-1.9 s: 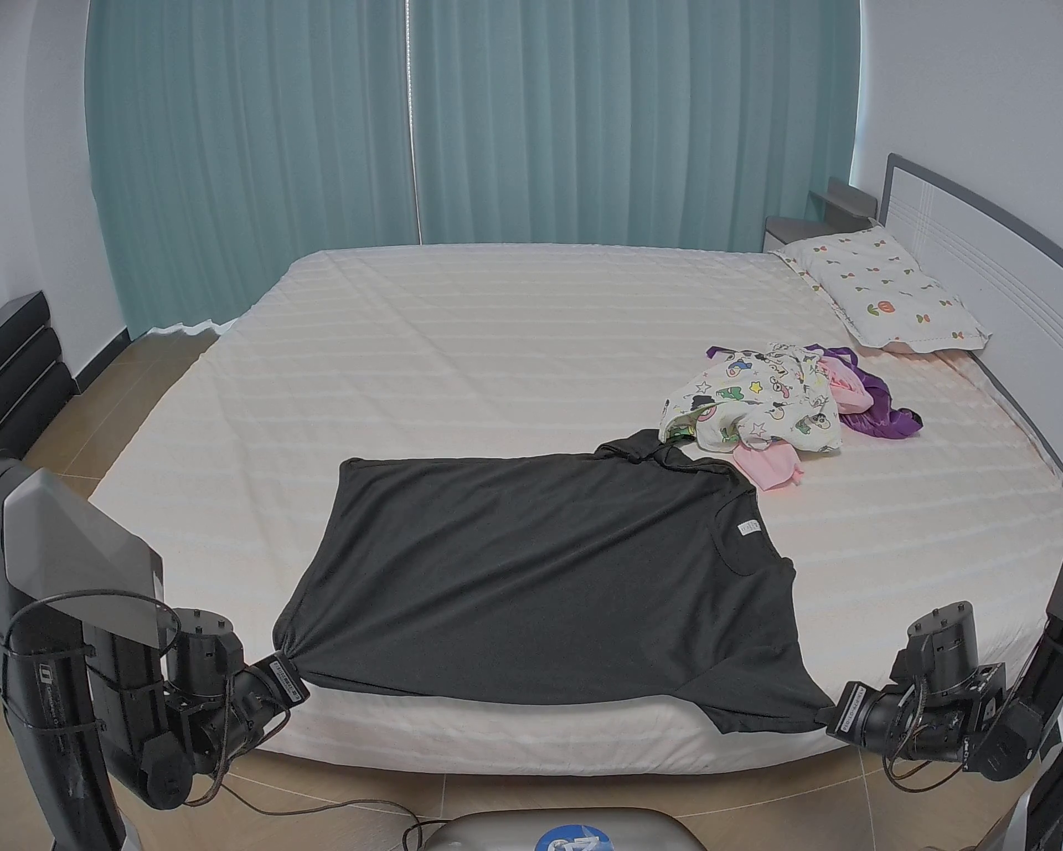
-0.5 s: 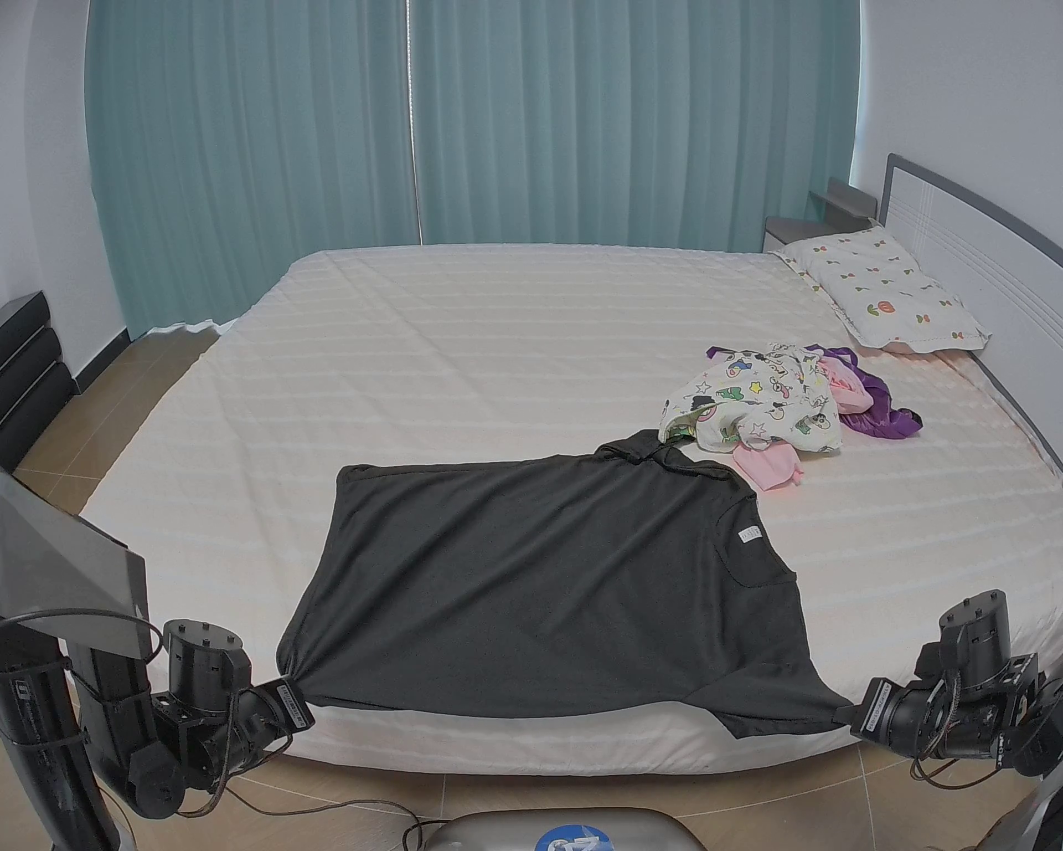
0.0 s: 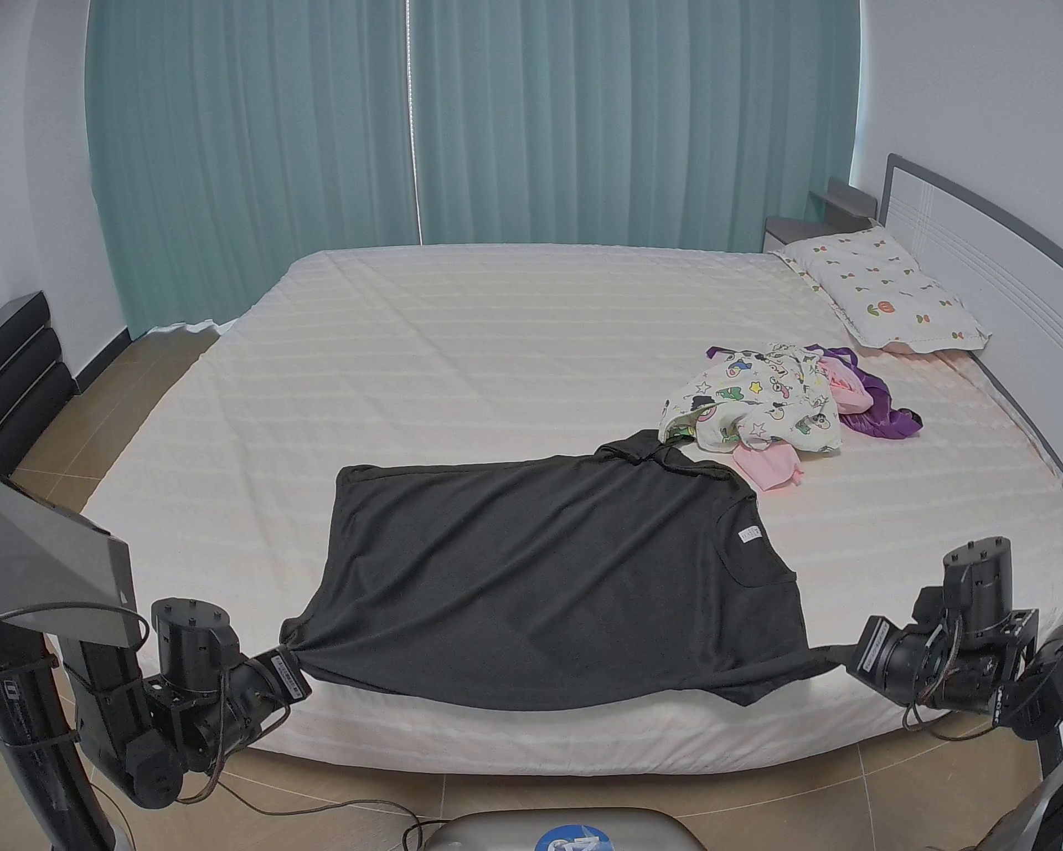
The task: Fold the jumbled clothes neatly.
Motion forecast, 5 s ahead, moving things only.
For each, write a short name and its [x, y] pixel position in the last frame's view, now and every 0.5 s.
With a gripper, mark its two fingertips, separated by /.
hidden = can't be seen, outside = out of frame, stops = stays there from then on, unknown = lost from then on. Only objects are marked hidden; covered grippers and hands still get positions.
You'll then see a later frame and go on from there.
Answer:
black T-shirt: [558, 583] [564, 564] [566, 550] [558, 546] [556, 545] [556, 545] [557, 562] [558, 590] [558, 614] stops
robot's left gripper: [289, 649]/[293, 648] [304, 586]/[308, 584] [310, 553]/[313, 550] [331, 542]/[334, 540] [330, 554]/[349, 534] [306, 563]/[352, 513] [302, 590]/[343, 529] [304, 612]/[345, 549] [309, 620]/[348, 556] [310, 620]/[348, 556] [315, 626]/[353, 564]
robot's right gripper: [833, 638]/[836, 640] [820, 528]/[823, 531] [783, 483]/[786, 486] [763, 479]/[766, 482] [768, 522]/[774, 527] [753, 554]/[802, 600] [763, 558]/[807, 608] [755, 587]/[799, 634] [751, 603]/[797, 648] stops

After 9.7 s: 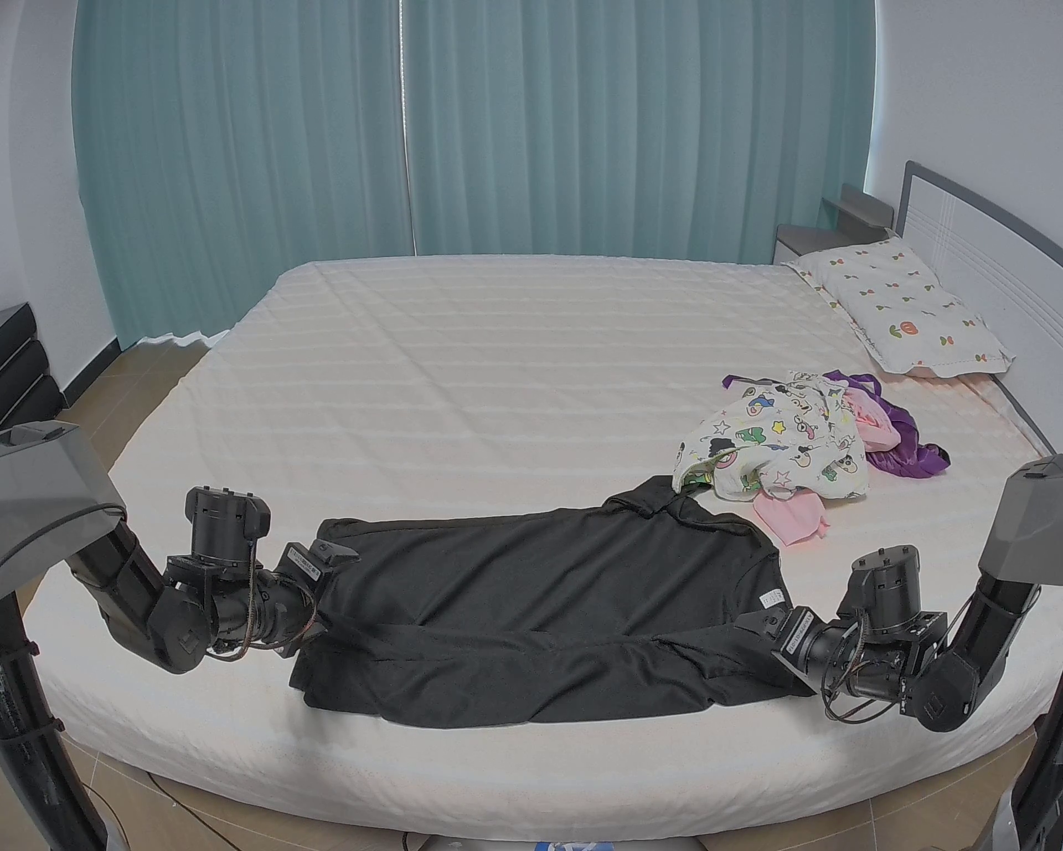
robot's left gripper: [324, 625]/[357, 558] [324, 623]/[358, 556] [323, 638]/[364, 577] [293, 657]/[350, 616] [321, 641]/[331, 633] [312, 638]/[315, 635] [288, 659]/[335, 630] [290, 653]/[349, 615] [299, 637]/[355, 599] [297, 647]/[351, 613] [303, 611]/[306, 608]
robot's right gripper: [741, 618]/[789, 661] [741, 618]/[788, 661] [741, 619]/[788, 662] [740, 621]/[788, 663] [740, 621]/[788, 664] [740, 621]/[788, 664] [740, 622]/[788, 664] [740, 622]/[788, 664] [738, 623]/[786, 665] [738, 623]/[786, 665] [731, 593]/[780, 637]

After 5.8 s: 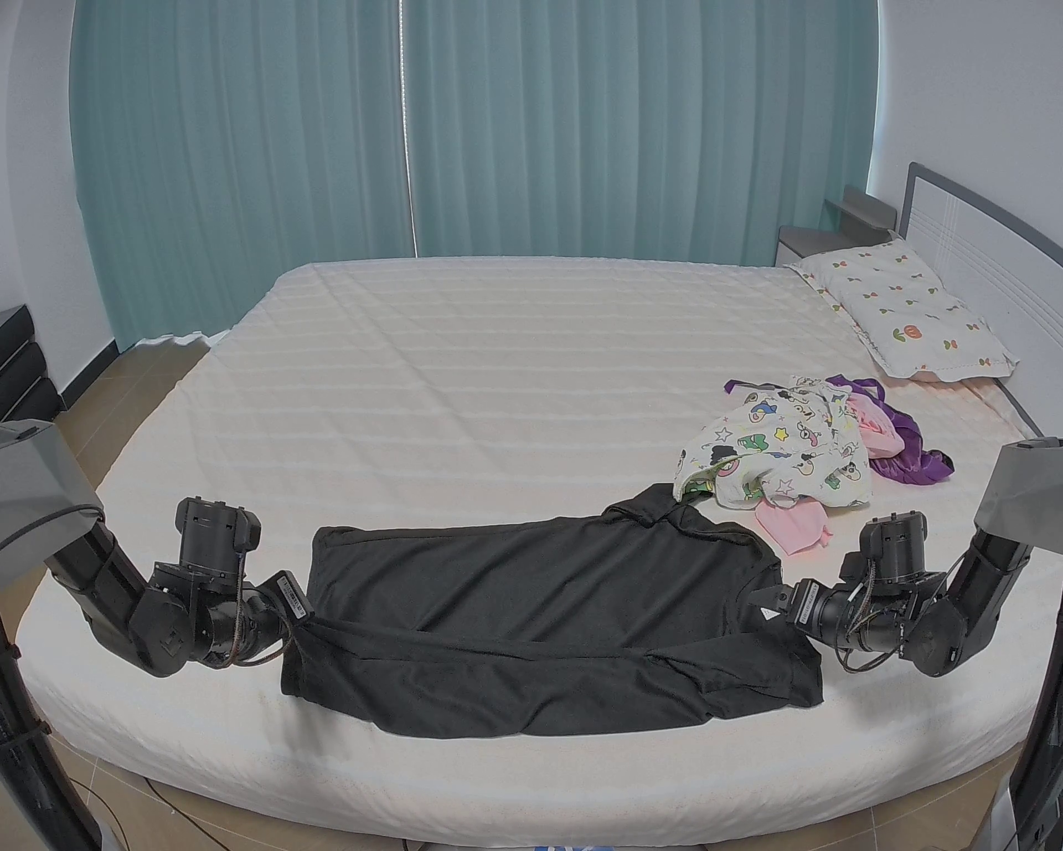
robot's left gripper: [296, 615]/[300, 613] [297, 617]/[300, 614] [297, 619]/[300, 616] [294, 620]/[297, 617] [288, 626]/[291, 624] [293, 622]/[296, 619] [315, 609]/[317, 607] [314, 629]/[361, 586] [321, 615]/[372, 588] [328, 628]/[375, 606] [334, 621]/[337, 619]
robot's right gripper: [754, 598]/[805, 624] [737, 620]/[789, 644] [761, 642]/[764, 644] [781, 610]/[784, 612] [808, 573]/[810, 576] [821, 575]/[824, 577] [799, 574]/[801, 576] [785, 583]/[787, 585] stops

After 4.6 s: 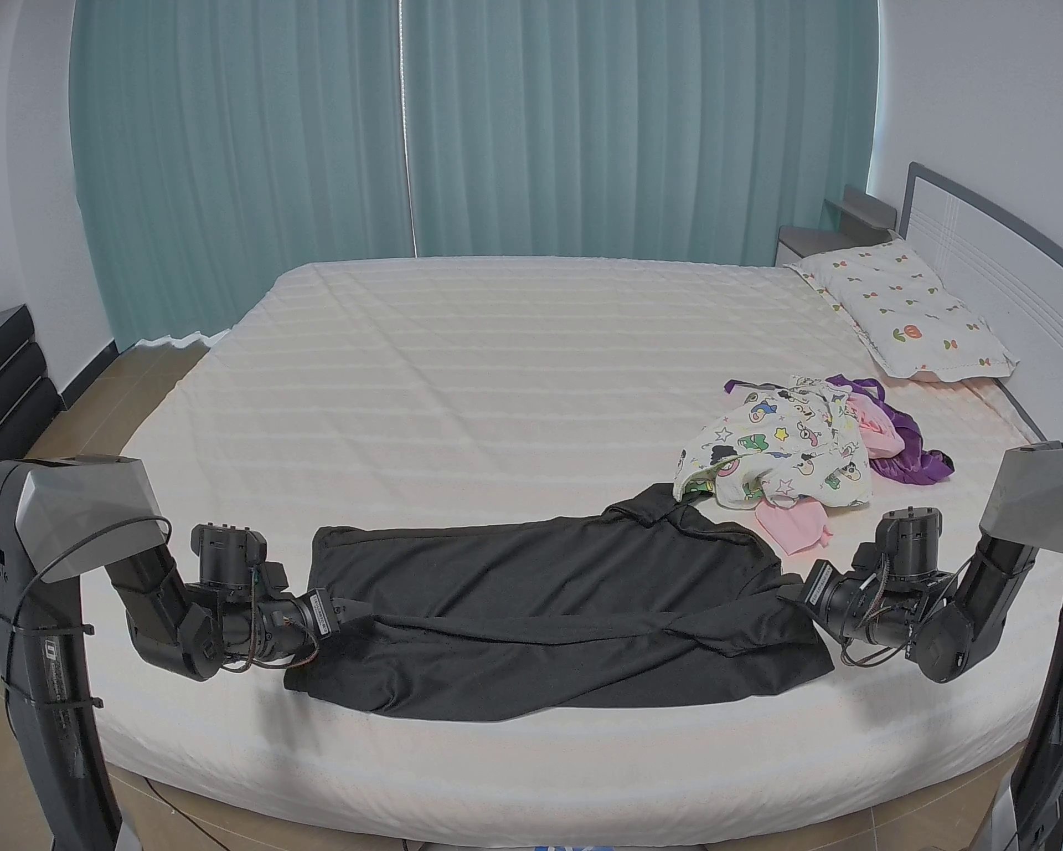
robot's left gripper: [336, 626]/[366, 613] [328, 623]/[331, 622] [300, 638]/[304, 636] [279, 636]/[330, 608] [275, 582]/[324, 547] [299, 588]/[343, 559] [314, 533]/[317, 531] [309, 492]/[313, 490] [291, 526]/[334, 490] [290, 580]/[339, 539] [300, 608]/[351, 567]
robot's right gripper: [782, 589]/[785, 591] [787, 584]/[789, 586] [812, 564]/[814, 566] [800, 588]/[803, 590] [790, 593]/[793, 595] [786, 594]/[788, 596] [787, 595]/[789, 597] [788, 592]/[791, 594] [787, 595]/[790, 597] [781, 596]/[783, 598] [779, 597]/[781, 599]

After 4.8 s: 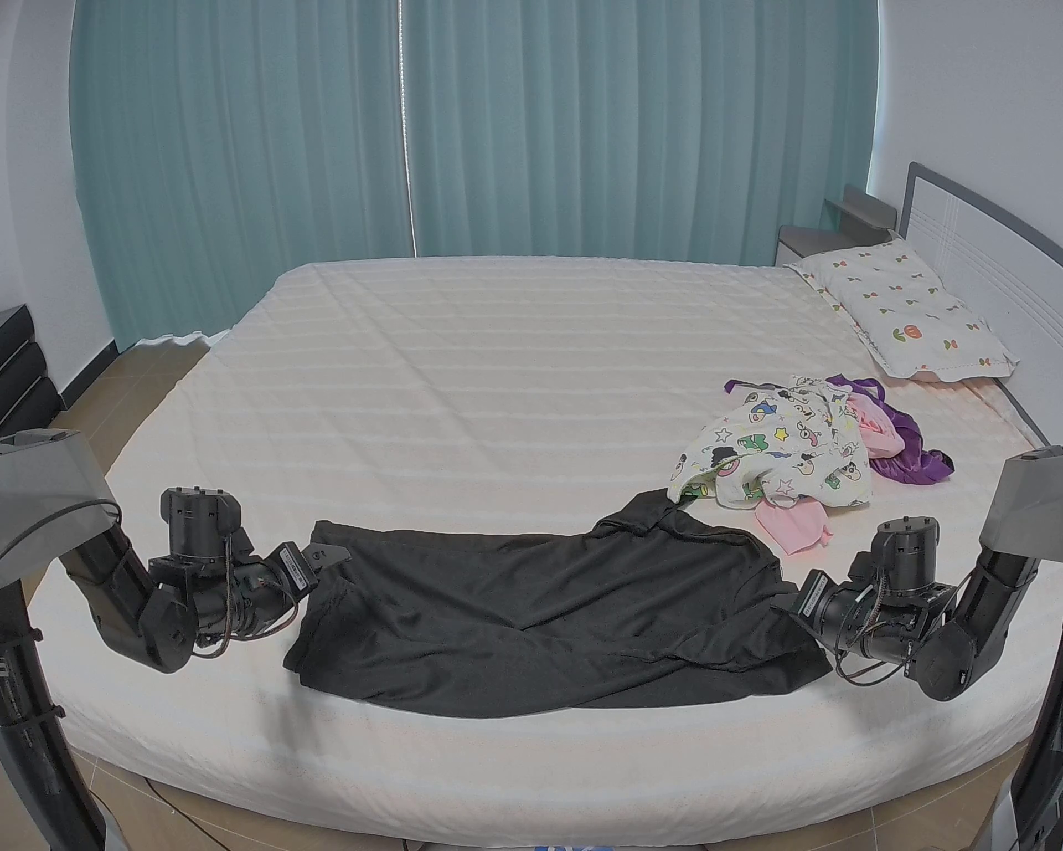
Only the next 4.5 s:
robot's left gripper: [298, 600]/[348, 559] [300, 608]/[351, 568] [314, 591]/[370, 561] [328, 592]/[384, 568] [343, 591]/[347, 589] [319, 593]/[322, 592] [264, 602]/[267, 600] [232, 633]/[235, 631] [228, 678]/[231, 676] [233, 670]/[236, 668]
robot's right gripper: [777, 597]/[780, 599] [783, 590]/[785, 592] [781, 588]/[784, 590] [780, 589]/[782, 591] [780, 589]/[783, 591] [782, 584]/[785, 587] [799, 568]/[801, 571] [824, 579]/[826, 581] [845, 629]/[847, 631] [833, 622]/[836, 624]

